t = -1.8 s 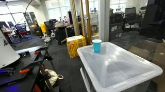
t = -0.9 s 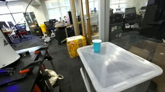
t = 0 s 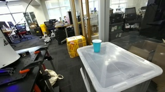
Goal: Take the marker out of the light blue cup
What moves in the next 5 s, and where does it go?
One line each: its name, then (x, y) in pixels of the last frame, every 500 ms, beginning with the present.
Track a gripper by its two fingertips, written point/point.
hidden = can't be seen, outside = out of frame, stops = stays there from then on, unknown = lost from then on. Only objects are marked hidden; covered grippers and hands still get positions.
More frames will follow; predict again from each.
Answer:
gripper: outside outside outside outside (90, 2)/outside (87, 10)/(90, 9) (89, 16)/(92, 14) (92, 20)/(94, 18) (95, 25)/(96, 22) (95, 27)/(96, 24) (96, 30)/(97, 28)

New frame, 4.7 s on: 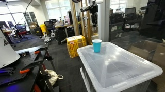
gripper: (95, 27)/(96, 24) (97, 32)/(98, 29) (97, 35)/(98, 32) (98, 36)/(99, 34) (97, 38)/(98, 36) (97, 39)/(98, 37) (97, 39)/(99, 37) (97, 40)/(99, 38) (98, 41)/(99, 39) stops

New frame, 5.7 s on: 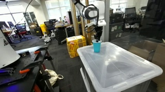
gripper: (98, 42)/(99, 41) (97, 43)/(99, 41) (98, 43)/(100, 41) (97, 43)/(100, 42) (97, 43)/(100, 42) (97, 43)/(100, 42) stops

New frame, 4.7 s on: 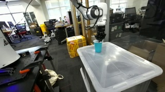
black and white marker: hidden hidden (99, 43) (99, 41) (99, 38) (99, 37) (99, 36) (100, 36) (102, 37) (103, 37) (104, 37)
gripper: (99, 44)/(101, 43) (99, 43)/(100, 42) (99, 41)/(101, 41) (99, 39)/(101, 38) (99, 36)/(101, 35) (98, 34)/(100, 33) (98, 33)/(100, 32) (99, 33)/(101, 32) (100, 35)/(102, 33) (101, 36)/(102, 34) (103, 35)/(105, 33)

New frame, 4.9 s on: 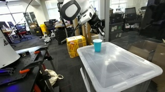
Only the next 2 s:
black and white marker: (104, 37) (104, 37) (105, 39) (107, 50) (114, 59)
gripper: (102, 35)/(104, 34) (105, 34)/(107, 32) (104, 37)/(106, 35) (103, 39)/(107, 35) (99, 40)/(108, 33)

